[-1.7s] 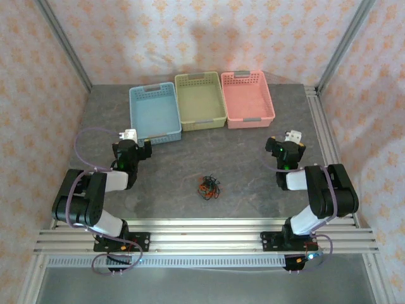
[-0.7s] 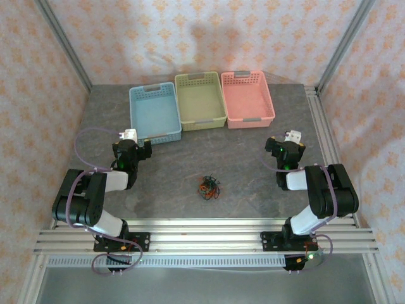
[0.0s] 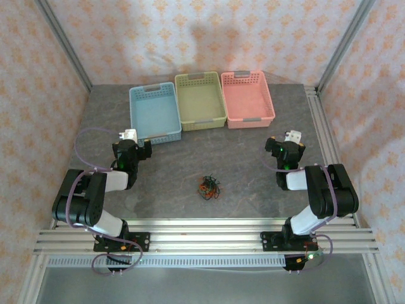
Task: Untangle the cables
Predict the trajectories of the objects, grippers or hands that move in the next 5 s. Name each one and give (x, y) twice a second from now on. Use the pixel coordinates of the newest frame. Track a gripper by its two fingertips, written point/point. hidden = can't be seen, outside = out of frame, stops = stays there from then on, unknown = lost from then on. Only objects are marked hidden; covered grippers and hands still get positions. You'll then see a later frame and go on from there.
robot's left gripper: (122, 142)/(144, 141) (117, 134)/(141, 130) (116, 139)/(138, 130) (146, 143)/(164, 136) (176, 149)/(190, 146) (175, 150)/(189, 149) (179, 151)/(193, 150) (181, 143)/(195, 141) (184, 144)/(198, 142) stops
robot's right gripper: (274, 137)/(296, 143) (276, 132)/(298, 137) (271, 126)/(290, 130) (211, 153)/(225, 148) (212, 156)/(222, 152) (209, 161)/(215, 158) (203, 167)/(208, 164) (203, 167)/(208, 165) (204, 167)/(208, 165) (203, 168)/(205, 167) (204, 166)/(204, 166)

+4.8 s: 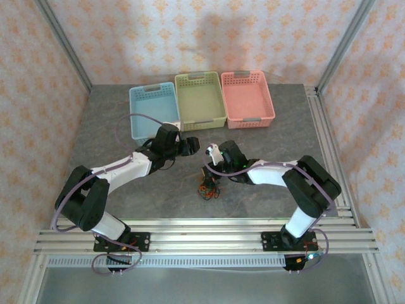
black cable: (210, 187) (211, 171) (211, 155) (219, 153) (220, 152) (219, 152) (210, 149) (195, 140) (186, 140) (173, 138) (175, 138)
black cable: (211, 189) (213, 173) (214, 158) (221, 158) (222, 158) (221, 157) (218, 153) (226, 153) (221, 153) stops
orange cable: (207, 189) (208, 172) (208, 155) (215, 153) hidden hidden (204, 151) hidden hidden hidden hidden
green cable: (209, 186) (210, 171) (210, 156) (215, 155) hidden hidden hidden hidden hidden hidden hidden
robot's left gripper: (184, 144)/(197, 142) (184, 142)/(197, 140) (186, 142)/(200, 142) (203, 148)/(217, 153) (209, 153)/(219, 158) (210, 156)/(210, 156) (193, 149)/(193, 149) (165, 144)/(165, 144) (155, 145)/(155, 145) (159, 144)/(159, 144) (165, 143)/(165, 143)
robot's right gripper: (203, 170)/(203, 170) (201, 146)/(201, 146) (216, 140)/(216, 140) (226, 136)/(226, 136) (224, 137)/(224, 137) (224, 136)/(224, 136) (233, 135)/(233, 135) (254, 136)/(254, 136) (252, 137)/(252, 137) (241, 137)/(246, 138) (214, 140)/(223, 137)

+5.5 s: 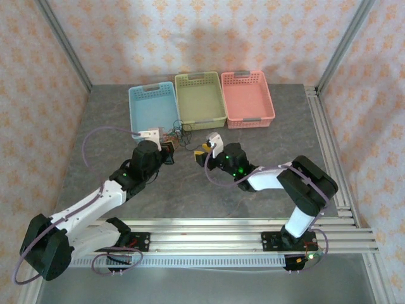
black cable: (184, 135) (191, 135) (197, 134) (198, 134) (198, 134) (201, 136) (204, 139) (203, 139) (202, 140) (205, 142) (207, 142)
orange cable: (170, 138) (178, 139) (184, 139) (185, 140) (185, 140) (187, 141) (193, 146) (192, 144) (192, 144) (196, 147) (189, 146)
green cable: (173, 135) (181, 136) (187, 136) (188, 136) (188, 136) (190, 137) (196, 141) (195, 141) (194, 141) (198, 144) (188, 144)
robot's left gripper: (171, 143)/(171, 143) (176, 142)/(176, 142) (183, 146)/(183, 146) (185, 146)/(185, 146) (181, 144)/(181, 144) (185, 147)/(185, 147) (189, 150)/(189, 150) (188, 149)/(188, 149) (189, 149)/(189, 149) (194, 152)/(194, 152) (182, 147)/(182, 147)
robot's right gripper: (196, 152)/(203, 146) (191, 160)/(198, 151) (194, 155)/(202, 147) (201, 148)/(201, 148) (206, 147)/(206, 147) (200, 149)/(211, 141) (206, 144)/(206, 144) (206, 145)/(209, 143) (203, 148)/(212, 142) (206, 147)/(207, 146) (207, 147)/(207, 147)

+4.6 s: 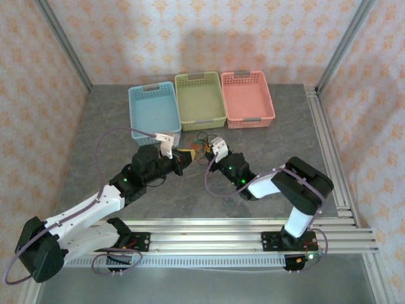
black cable: (206, 143) (208, 142) (210, 140) (215, 139) (228, 135) (242, 134) (261, 135) (268, 137) (244, 136) (212, 137) (215, 143)
black cable: hidden hidden hidden (221, 153) (221, 153) (229, 151) (241, 151) (246, 150) (243, 151) (224, 158) (205, 172)
orange cable: (197, 148) (187, 146) (177, 144) (169, 143) (167, 143) (167, 143) (176, 144) (184, 145) (182, 148) (174, 155) (177, 158)
green cable: (199, 145) (185, 143) (172, 141) (157, 140) (139, 139) (137, 143) (139, 150) (136, 155) (137, 155) (140, 155) (151, 155)
robot's left gripper: (193, 151)/(193, 151) (179, 146)/(179, 146) (156, 144)/(156, 144) (146, 144)/(146, 144) (131, 145)/(131, 145) (124, 149)/(124, 149) (118, 152)/(118, 152) (116, 154)/(116, 154) (117, 154)/(117, 154) (121, 153)/(121, 153) (133, 149)/(142, 144)
robot's right gripper: (206, 146)/(206, 146) (207, 147)/(207, 147) (215, 144)/(215, 144) (232, 138)/(232, 138) (245, 134)/(246, 134) (256, 129)/(256, 129) (277, 134)/(277, 134) (286, 139)/(286, 139) (256, 133)/(256, 133) (219, 133)/(219, 133) (223, 147)/(223, 147)

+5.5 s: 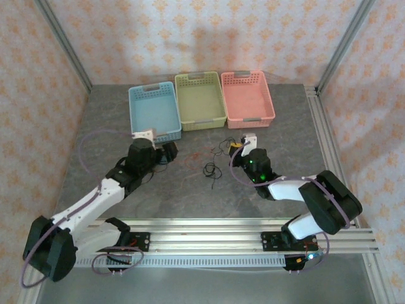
black cable: (223, 146) (227, 144) (228, 144) (227, 144) (228, 144) (236, 144) (242, 145) (219, 134) (199, 96) (199, 95) (204, 104)
orange cable: (184, 160) (178, 160) (178, 160) (178, 160) (176, 160) (169, 160) (163, 158) (163, 158) stops
robot's left gripper: (158, 148)/(173, 145) (195, 145)/(209, 146) (201, 148)/(214, 150) (199, 149)/(206, 151) (195, 149)/(195, 149) (172, 142)/(172, 142) (170, 139)/(170, 139) (171, 139)/(171, 139) (169, 139)/(169, 139) (169, 138)/(169, 138) (177, 135)/(177, 135)
robot's right gripper: (232, 145)/(232, 145) (236, 143)/(236, 143) (236, 143)/(237, 143) (237, 143)/(237, 143) (237, 143)/(237, 143) (247, 143)/(247, 143) (246, 141)/(246, 141) (222, 128)/(222, 128) (202, 83)/(202, 83) (198, 84)/(207, 86) (207, 119)/(215, 119)

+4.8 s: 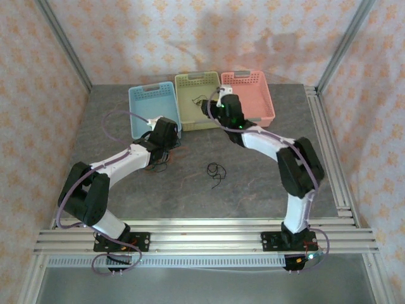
orange cable: (164, 158) (170, 156) (174, 153) (177, 153) (176, 153) (175, 154) (173, 155) (169, 157) (167, 158) (168, 157) (172, 156)
robot's left gripper: (171, 138)/(171, 138) (183, 135)/(183, 135) (194, 135)/(194, 135) (198, 135)/(198, 135) (197, 136)/(200, 136) (185, 138)/(201, 135) (182, 138)/(198, 135) (186, 145)/(200, 144) (193, 148)/(194, 148) (197, 144)/(197, 144) (201, 142)/(201, 142)
robot's right gripper: (205, 101)/(213, 101) (206, 147)/(213, 144) (199, 148)/(206, 143) (194, 153)/(200, 148) (211, 145)/(211, 145) (252, 137)/(252, 137) (252, 135)/(253, 135) (250, 134)/(251, 134) (249, 134)/(251, 134) (247, 133)/(248, 134) (239, 132)/(242, 132)

